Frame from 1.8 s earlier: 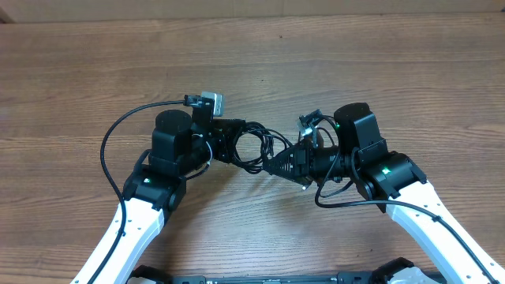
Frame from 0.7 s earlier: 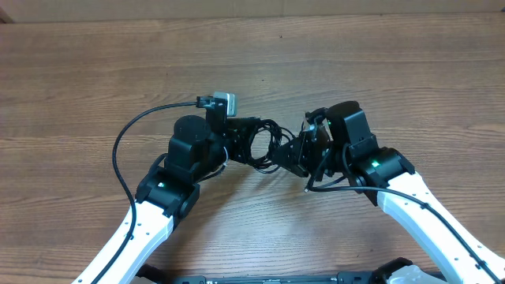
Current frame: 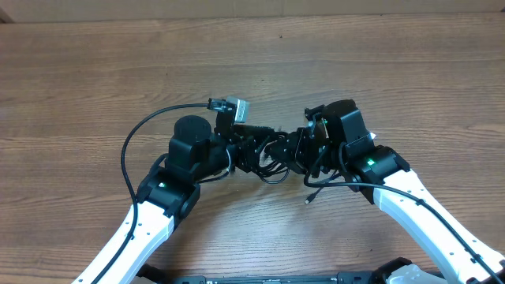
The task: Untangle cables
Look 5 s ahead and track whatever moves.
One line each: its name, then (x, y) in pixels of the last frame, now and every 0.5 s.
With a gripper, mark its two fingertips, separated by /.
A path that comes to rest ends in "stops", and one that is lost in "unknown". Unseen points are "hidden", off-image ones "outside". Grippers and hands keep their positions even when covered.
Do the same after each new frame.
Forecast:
tangled black cables: (273, 159) (270, 162) (274, 162) (277, 162) (281, 162) (276, 161) (269, 157) (260, 153) (251, 154) (248, 148) (254, 148)
robot's left gripper: (272, 132)/(272, 132) (268, 136)/(268, 136) (271, 138)/(271, 138) (277, 130)/(277, 130) (273, 127)/(273, 127) (262, 131)/(262, 131) (260, 126)/(260, 126) (248, 120)/(251, 121) (221, 136)/(222, 136) (204, 130)/(205, 129) (237, 120)/(237, 120)
robot's right gripper: (269, 150)/(274, 153) (271, 154)/(289, 164) (289, 150)/(313, 158) (287, 154)/(311, 161) (291, 159)/(317, 167) (287, 155)/(310, 162) (284, 157)/(284, 158) (264, 146)/(264, 146) (262, 144)/(262, 144) (296, 154)/(297, 154) (297, 150)/(321, 155)

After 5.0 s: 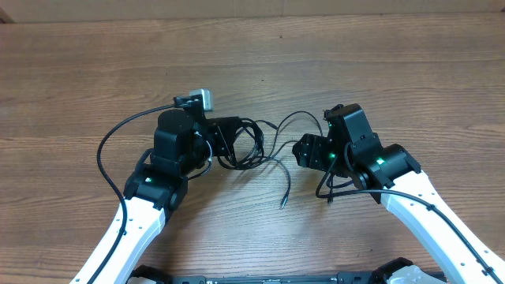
tangled black cables: (254, 148) (253, 156) (253, 164) (250, 163) (246, 159) stops
robot's left gripper: (237, 120)/(237, 120) (259, 123)/(259, 123) (253, 122)/(265, 124) (223, 141)/(238, 137) (205, 157)/(216, 147) (209, 145)/(216, 141) (222, 146)/(225, 145) (214, 162)/(221, 157) (197, 145)/(205, 144) (195, 151)/(195, 151) (205, 144)/(205, 144)
robot's right gripper: (297, 150)/(321, 155) (280, 149)/(303, 154) (271, 153)/(292, 156) (279, 157)/(305, 162) (286, 155)/(315, 161) stops

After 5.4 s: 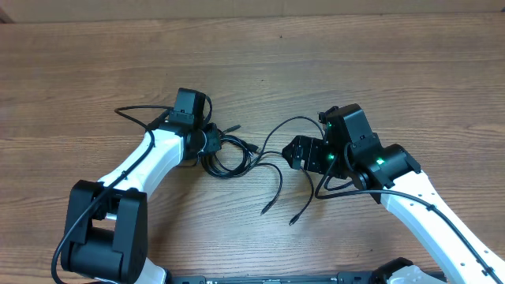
tangled black cables: (247, 159) (249, 159) (249, 159) (249, 159) (249, 159) (248, 159) (247, 159) (237, 155) (227, 150) (233, 148) (234, 146)
robot's left gripper: (210, 144)/(210, 144) (218, 137)/(222, 137) (220, 142)/(225, 142) (215, 143)/(222, 142) (214, 146)/(221, 146) (215, 146)/(221, 146) (218, 152)/(218, 152) (212, 134)/(212, 134) (232, 99)/(232, 99) (220, 107)/(220, 106) (232, 102)/(233, 102)
robot's right gripper: (286, 153)/(317, 159) (286, 153)/(317, 159) (286, 151)/(317, 158) (286, 151)/(317, 158) (285, 150)/(316, 156) (285, 150)/(316, 156) (285, 150)/(316, 156) (278, 151)/(310, 157) (271, 151)/(302, 155) (274, 149)/(305, 153) (265, 145)/(294, 145)

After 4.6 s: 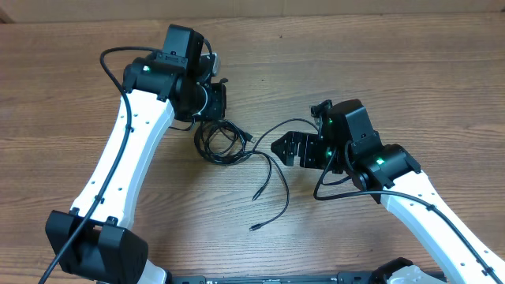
tangled black cables: (234, 148) (234, 145) (242, 127) (241, 125) (267, 120) (302, 117) (321, 123) (307, 130) (280, 130) (281, 122) (281, 107)
robot's left gripper: (219, 111)/(220, 111) (236, 95)/(236, 95) (246, 70)/(246, 70) (251, 60)/(251, 60) (266, 44)/(266, 44) (231, 25)/(231, 25) (143, 34)/(143, 34) (122, 61)/(135, 54) (177, 73)/(197, 61) (233, 86)/(252, 84) (233, 94)/(251, 94)
robot's right gripper: (275, 147)/(307, 150) (260, 146)/(289, 145) (247, 139)/(270, 135) (242, 130)/(262, 123) (259, 114)/(280, 121) (322, 136)/(345, 153) (359, 139)/(385, 157) (327, 151)/(327, 151) (290, 109)/(290, 109) (288, 97)/(289, 97) (293, 78)/(293, 78)

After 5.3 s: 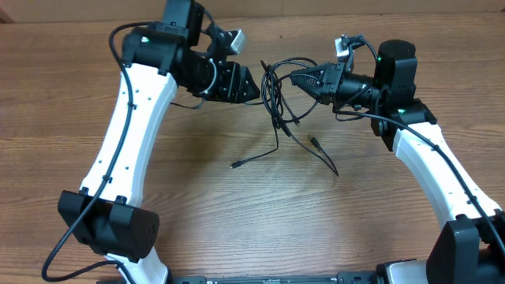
tangled black cables: (283, 103) (285, 103) (284, 103) (294, 111) (309, 126) (295, 133) (262, 126) (265, 125) (273, 130) (281, 134) (287, 138)
robot's left gripper: (241, 93)/(259, 94) (242, 94)/(263, 95) (256, 88)/(272, 87) (261, 95)/(261, 95) (203, 77)/(203, 77) (203, 75)/(207, 74) (225, 90)/(244, 88) (230, 91)/(253, 91) (229, 92)/(254, 91) (222, 88)/(252, 88) (218, 86)/(252, 87)
robot's right gripper: (293, 77)/(293, 77) (293, 77)/(293, 77) (293, 77)/(293, 78) (293, 79)/(293, 79) (338, 121)/(338, 121) (311, 96)/(312, 96) (292, 88)/(292, 88) (290, 78)/(295, 80) (346, 105)/(380, 123) (309, 98)/(335, 104) (288, 94)/(305, 95)

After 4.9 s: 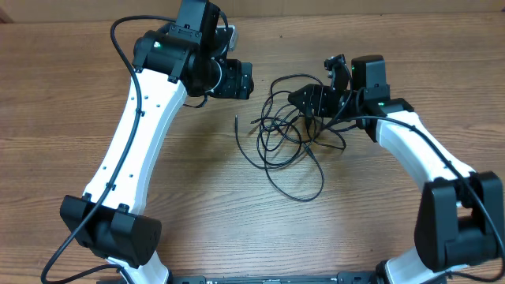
tangled black cables: (287, 138) (287, 138) (285, 138) (273, 144) (271, 149) (272, 152) (254, 140) (231, 122) (238, 110) (249, 111) (260, 117)
robot's left gripper: (218, 87)/(252, 87) (217, 85)/(253, 85) (217, 84)/(254, 84) (217, 84)/(254, 85) (214, 91)/(254, 89) (247, 123)/(272, 99) (265, 113)/(265, 113) (241, 74)/(241, 74) (250, 74)/(250, 74) (261, 67)/(261, 67) (278, 65)/(279, 65)
robot's right gripper: (291, 97)/(308, 99) (286, 96)/(302, 97) (286, 96)/(300, 98) (267, 108)/(268, 108) (262, 117)/(262, 117) (263, 119)/(263, 119) (263, 119)/(263, 120) (258, 111)/(267, 118) (267, 108)/(283, 127) (274, 85)/(290, 103) (251, 85)/(270, 108)

